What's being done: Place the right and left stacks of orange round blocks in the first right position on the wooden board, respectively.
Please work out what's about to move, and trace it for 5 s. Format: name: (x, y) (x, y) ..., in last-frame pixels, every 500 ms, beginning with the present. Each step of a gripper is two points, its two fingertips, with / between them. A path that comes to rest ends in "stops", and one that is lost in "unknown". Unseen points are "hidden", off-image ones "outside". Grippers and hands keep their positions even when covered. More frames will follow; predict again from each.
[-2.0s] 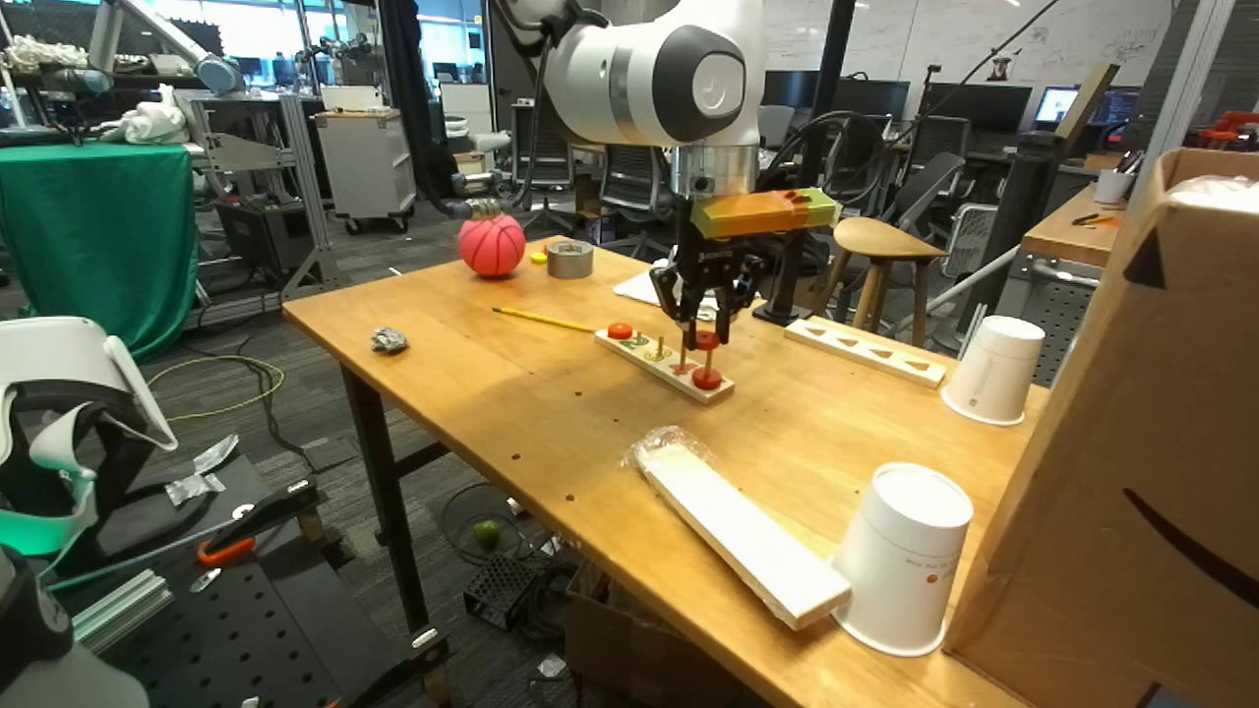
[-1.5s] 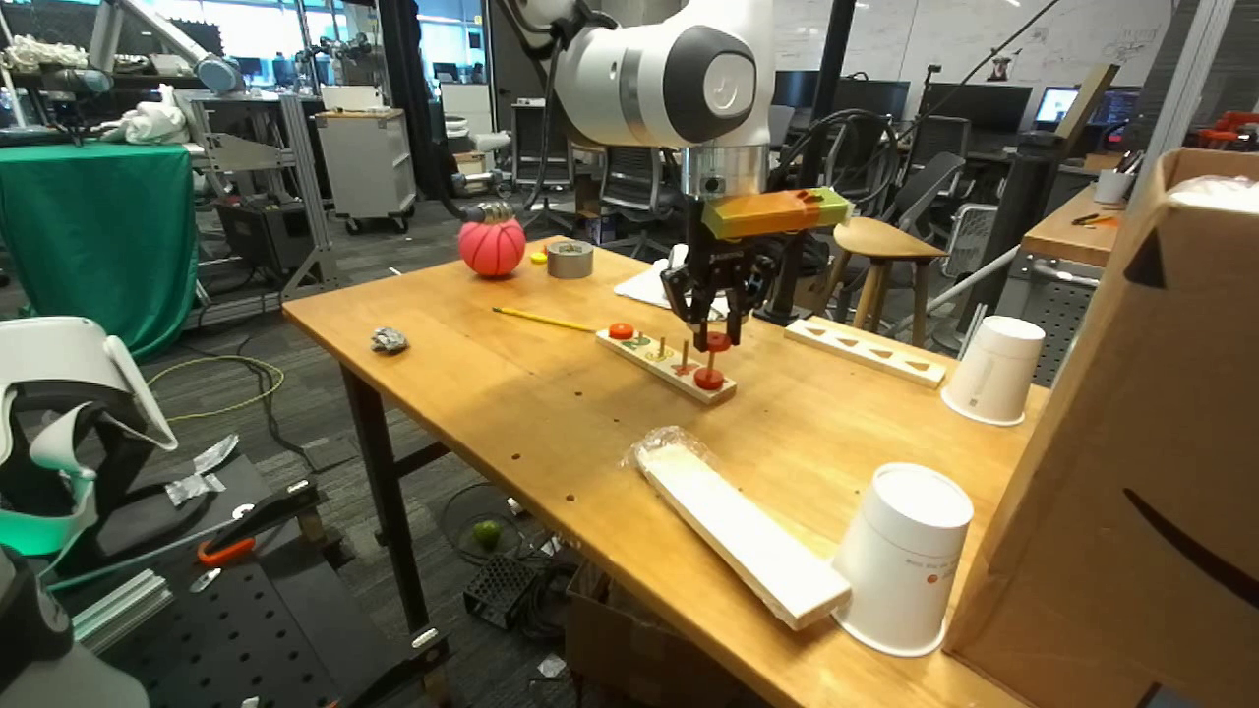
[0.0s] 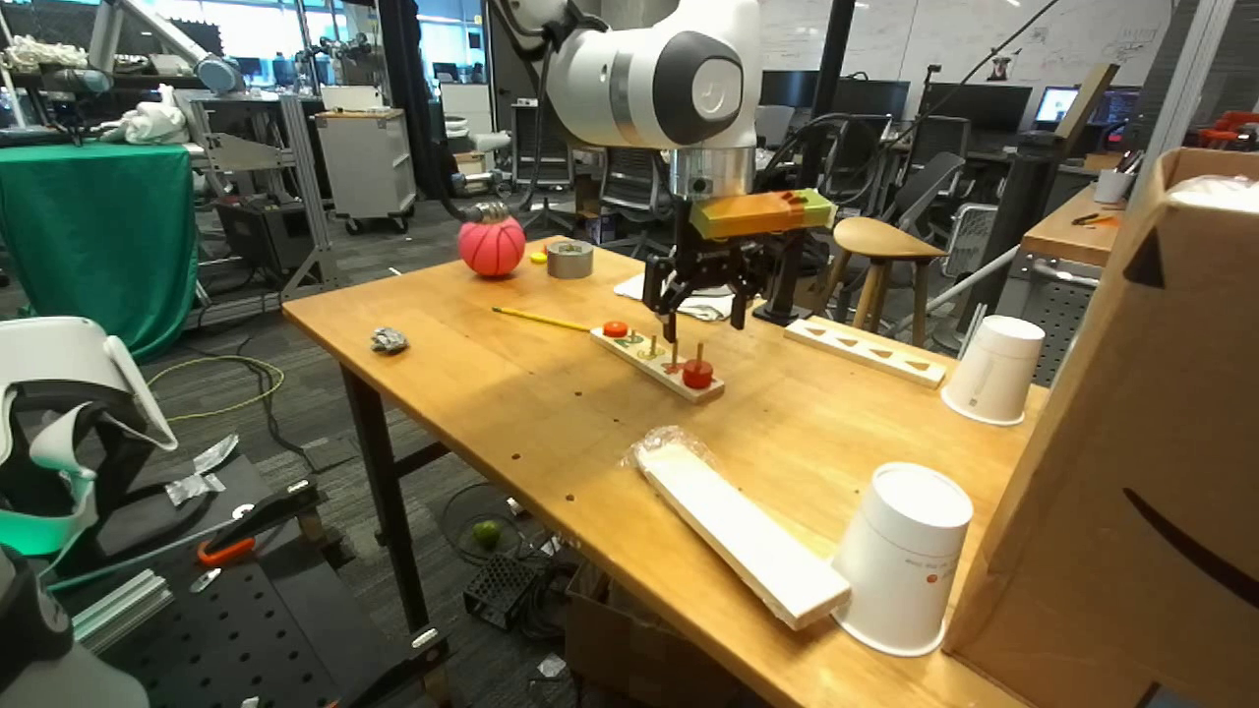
gripper: (736, 330)/(673, 342) (683, 297)/(623, 309) (633, 292)/(576, 303) (620, 293)/(565, 303) (635, 306)/(583, 316) (650, 317)/(598, 327) (649, 320)/(600, 329) (649, 323)/(600, 332) (640, 331)/(608, 337) stops

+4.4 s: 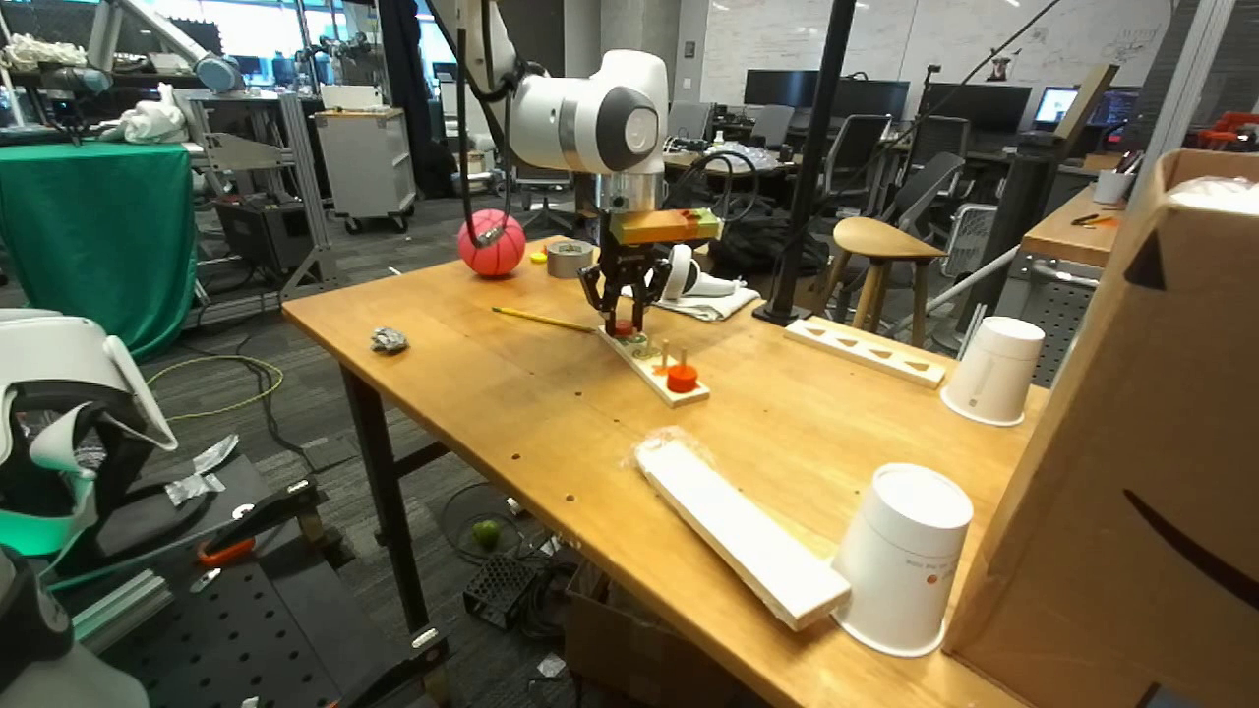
orange round block: (624, 326) (624, 325) (647, 315) (675, 304) (698, 301) (713, 310) (708, 321) (688, 329) (679, 335) (681, 339) (688, 341)
gripper: (636, 329)/(613, 334) (636, 329)/(613, 333) (644, 313)/(621, 318) (679, 299)/(655, 305) (722, 304)/(695, 310) (740, 319)/(710, 325) (726, 324)/(695, 329) (705, 337)/(673, 341) (696, 339)/(665, 344) (699, 344)/(668, 348) (711, 346)/(681, 351)

